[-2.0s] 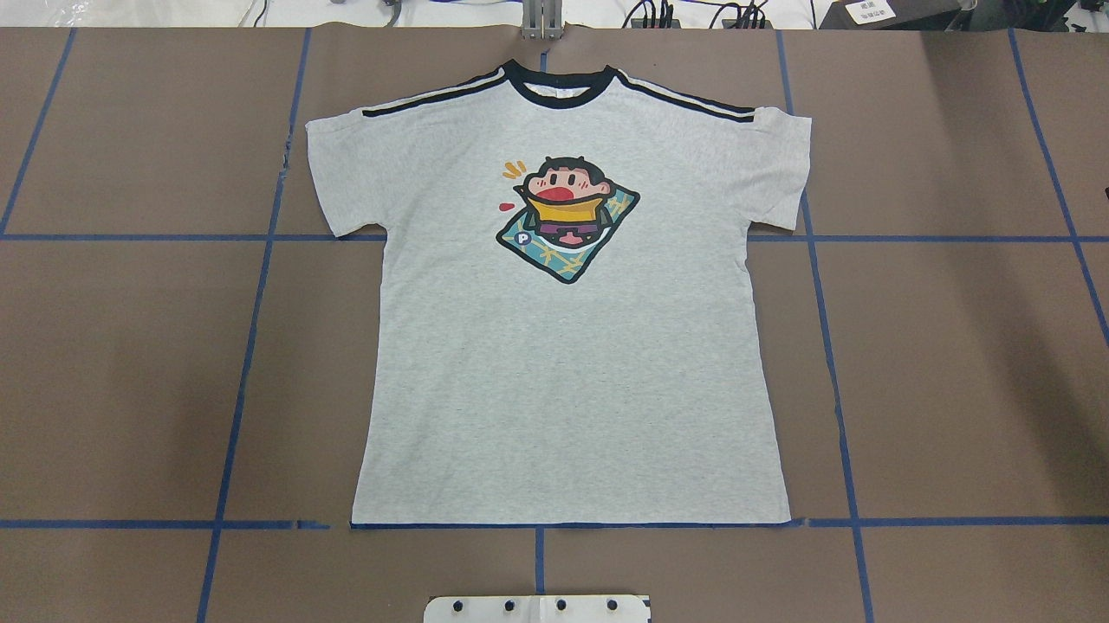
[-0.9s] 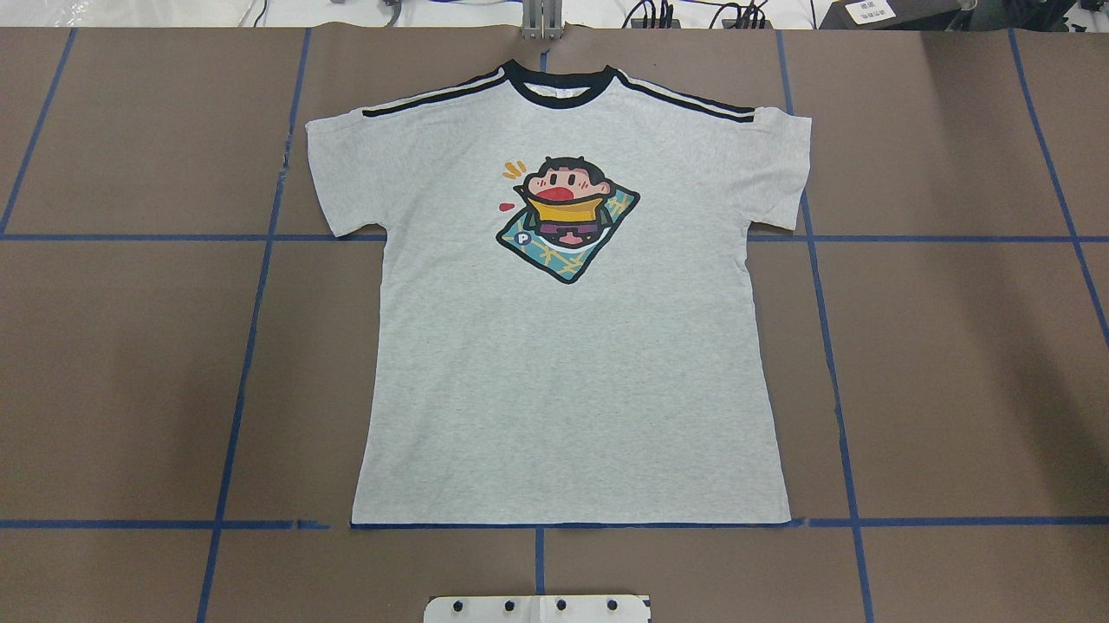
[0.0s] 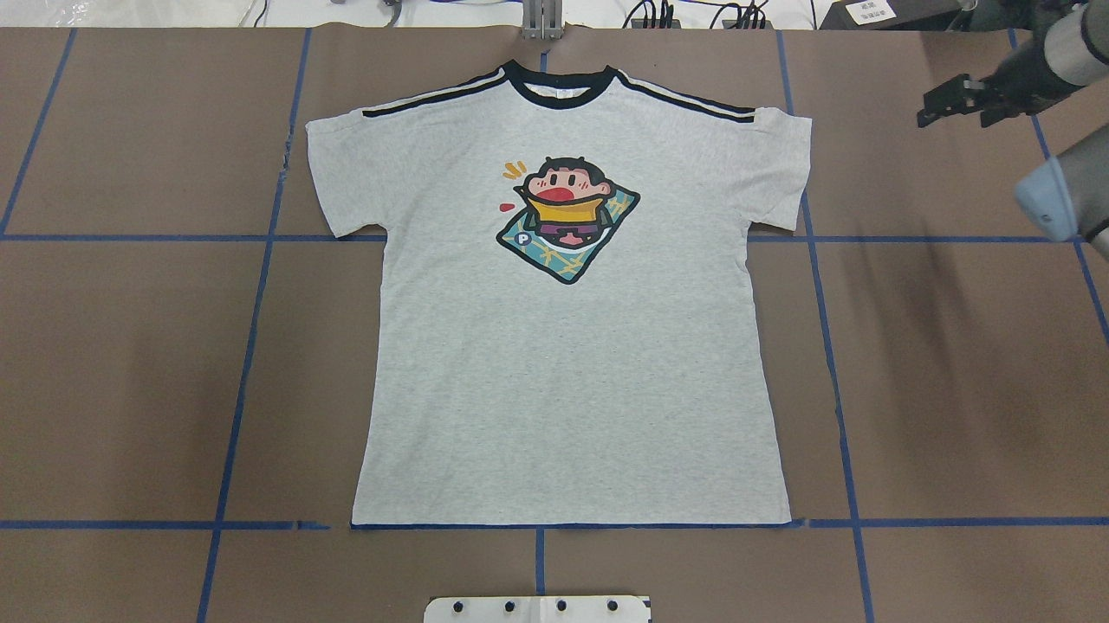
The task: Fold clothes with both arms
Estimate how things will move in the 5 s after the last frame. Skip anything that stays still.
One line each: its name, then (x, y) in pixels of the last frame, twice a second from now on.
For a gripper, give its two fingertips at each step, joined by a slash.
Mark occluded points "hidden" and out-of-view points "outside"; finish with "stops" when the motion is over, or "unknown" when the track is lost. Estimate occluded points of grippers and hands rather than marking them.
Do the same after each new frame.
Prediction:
robot's left gripper: outside outside outside outside outside outside outside outside outside outside (54, 130)/(105, 132)
robot's right gripper: (918, 122)/(976, 121) (813, 89)/(868, 103) (799, 95)/(842, 115) (792, 112)/(824, 126) (794, 115)/(807, 120) (762, 94)/(762, 94) (692, 112)/(693, 112) (664, 100)/(665, 100) (669, 102)/(670, 103) (651, 89)/(686, 100) (660, 114)/(716, 132)

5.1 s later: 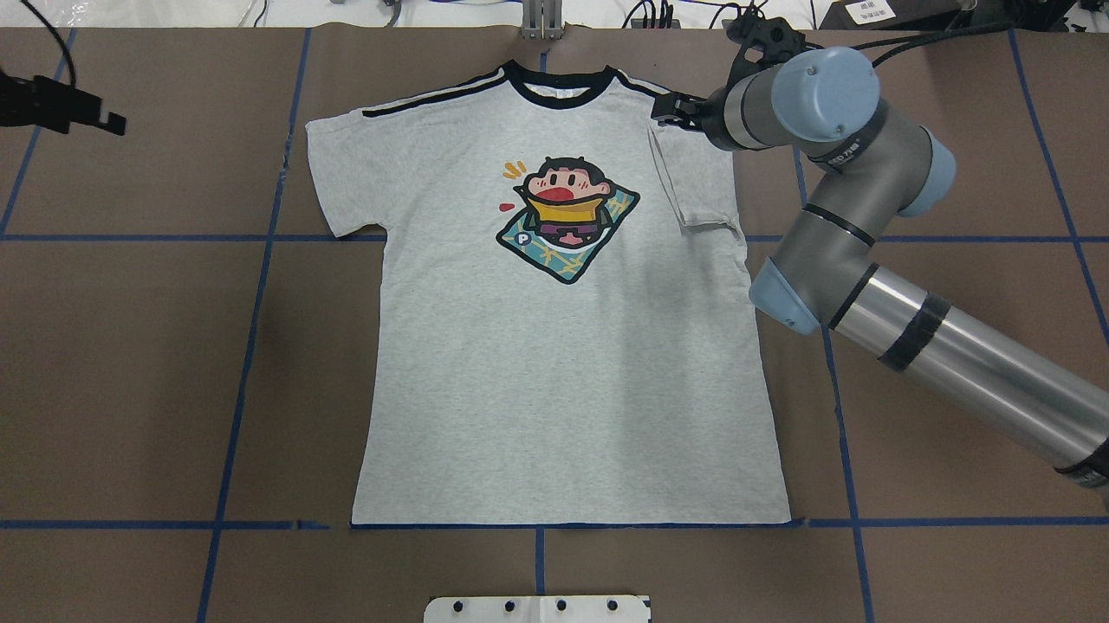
robot's left gripper: (74, 127)/(125, 129) (231, 121)/(281, 121) (279, 122)/(323, 122) (296, 129)/(323, 130) (309, 133)/(332, 133) (348, 116)/(349, 116) (428, 124)/(429, 124) (456, 123)/(458, 123) (461, 121)/(477, 118) (493, 197)/(536, 182) (480, 264)/(527, 249)
robot's right gripper: (662, 117)/(718, 135) (685, 145)/(744, 163) (690, 165)/(748, 182) (688, 170)/(746, 186) (685, 174)/(743, 189) (684, 175)/(742, 191) (685, 176)/(743, 191) (693, 176)/(751, 191) (687, 178)/(746, 193) (672, 276)/(737, 291) (690, 413)/(752, 445)

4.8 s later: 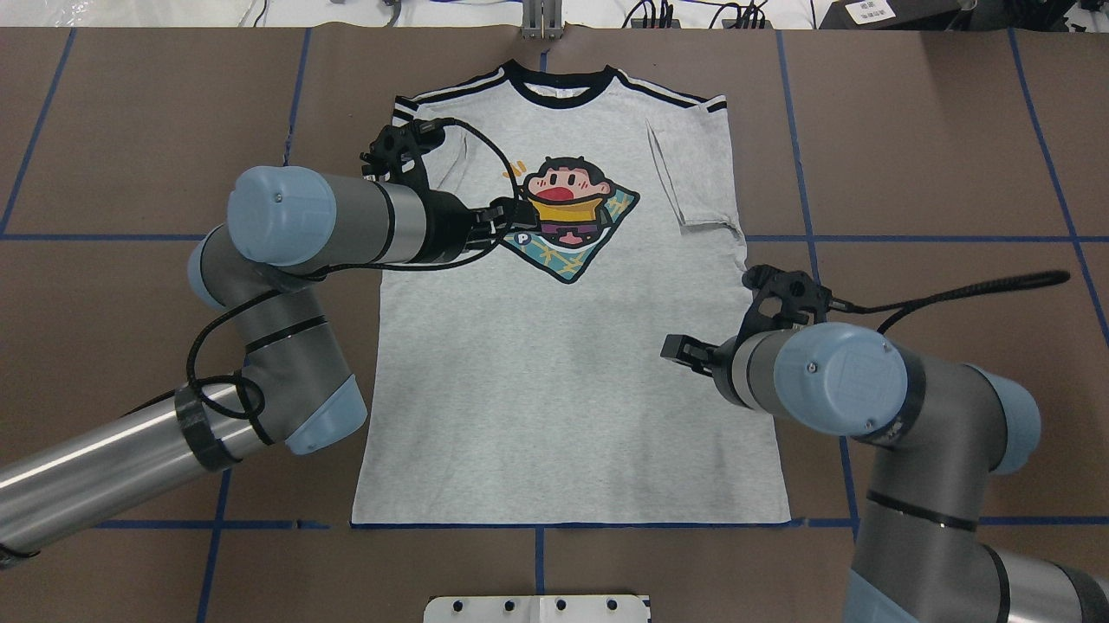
robot's left gripper: (493, 241)/(538, 225) (470, 272)/(517, 256) (467, 273)/(514, 257) (465, 273)/(512, 257) (464, 273)/(510, 257) (456, 277)/(503, 261) (417, 373)/(468, 357) (367, 497)/(418, 475) (350, 526)/(400, 506) (356, 527)/(393, 512) (370, 525)/(371, 524)
robot's right gripper: (679, 357)/(743, 382) (719, 461)/(779, 498) (739, 496)/(791, 534) (747, 499)/(792, 533) (769, 502)/(792, 519) (775, 509)/(777, 510) (770, 498)/(772, 500) stops

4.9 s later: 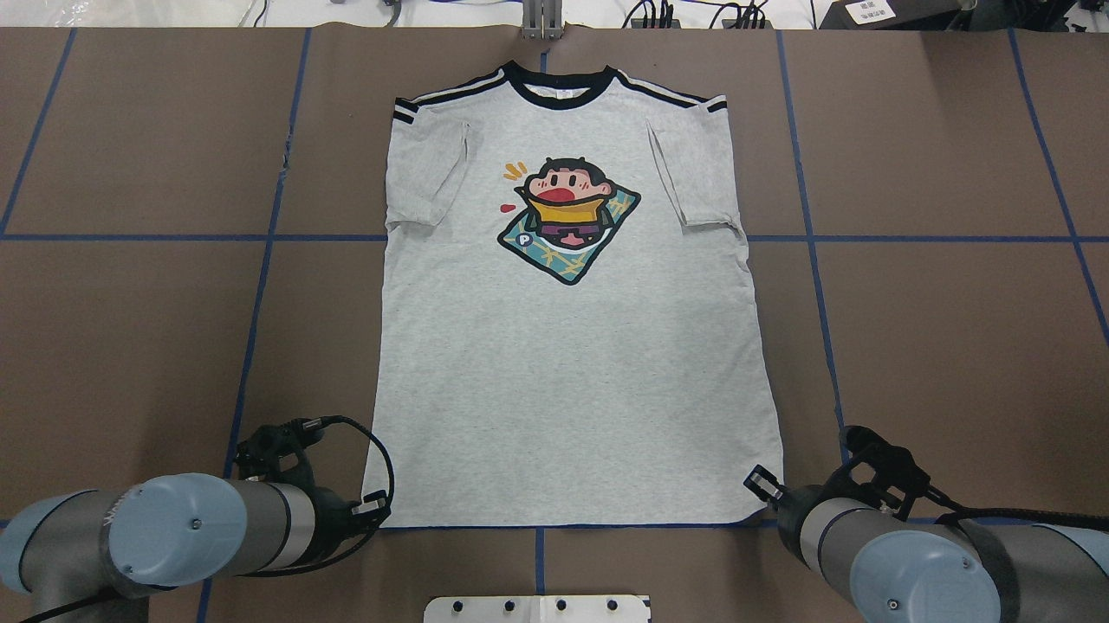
grey printed T-shirt: (567, 305) (558, 319) (549, 333) (544, 302) (543, 253) (538, 220) (538, 212) stops
robot's left gripper: (373, 523)/(375, 522) (321, 542)/(322, 542) (347, 552)/(348, 551) (365, 427)/(367, 426) (373, 235)/(374, 234) (350, 146)/(351, 145) (358, 127)/(359, 127) (363, 130)/(364, 129) (354, 132)/(370, 127) (347, 128)/(372, 122) (344, 127)/(368, 120)
robot's right gripper: (768, 493)/(770, 495) (744, 510)/(746, 512) (738, 528)/(740, 529) (748, 448)/(750, 450) (712, 272)/(714, 273) (706, 149)/(708, 150) (706, 123)/(708, 124) (712, 125)/(715, 127) (692, 108)/(720, 122) (682, 164)/(719, 189) (701, 252)/(737, 284)

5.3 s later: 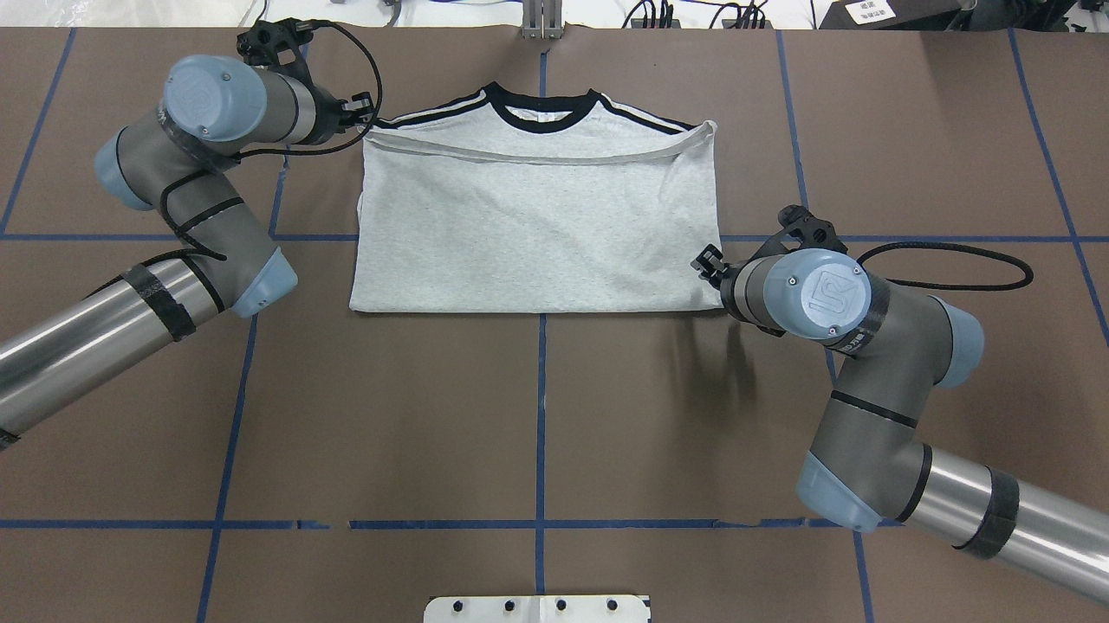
grey printed T-shirt: (539, 209) (539, 209) (549, 223) (573, 258) (639, 371) (669, 426) stops
robot's left gripper: (345, 127)/(369, 120) (345, 125)/(369, 118) (347, 121)/(371, 114) (360, 116)/(384, 107) (365, 151)/(391, 140) (379, 272)/(429, 253) (394, 385)/(449, 363) (398, 413)/(453, 393) (412, 411)/(448, 399) stops
robot's right gripper: (704, 273)/(739, 305) (713, 288)/(734, 307) (722, 298)/(723, 299) (742, 371)/(743, 372) (796, 560)/(799, 562) (764, 511)/(806, 541) (690, 318)/(751, 374) (684, 273)/(740, 326) stops

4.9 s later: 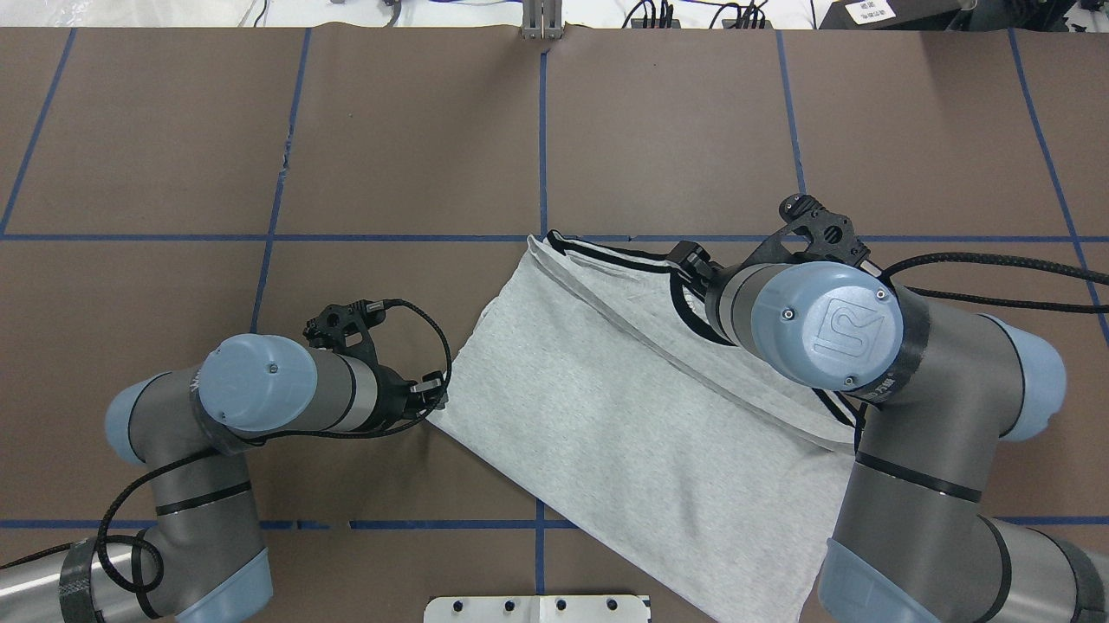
grey printed T-shirt: (669, 426) (669, 426) (659, 422) (610, 378) (567, 317) (557, 300) (553, 295) stops
robot's left gripper: (417, 411)/(444, 401) (417, 410)/(439, 402) (420, 393)/(421, 393) (398, 291)/(399, 291) (439, 140)/(440, 139) (453, 100)/(455, 99) (434, 99)/(463, 89) (408, 107)/(441, 95) (402, 109)/(435, 98) (395, 113)/(427, 102) (394, 114)/(427, 102)
robot's right gripper: (687, 270)/(743, 321) (682, 270)/(737, 320) (674, 255)/(729, 300) (679, 245)/(735, 289) (675, 243)/(730, 288) (658, 248)/(713, 293) (645, 307)/(706, 341) (626, 391)/(695, 405) (608, 421)/(676, 412) (602, 432)/(666, 413) (629, 439)/(692, 417)

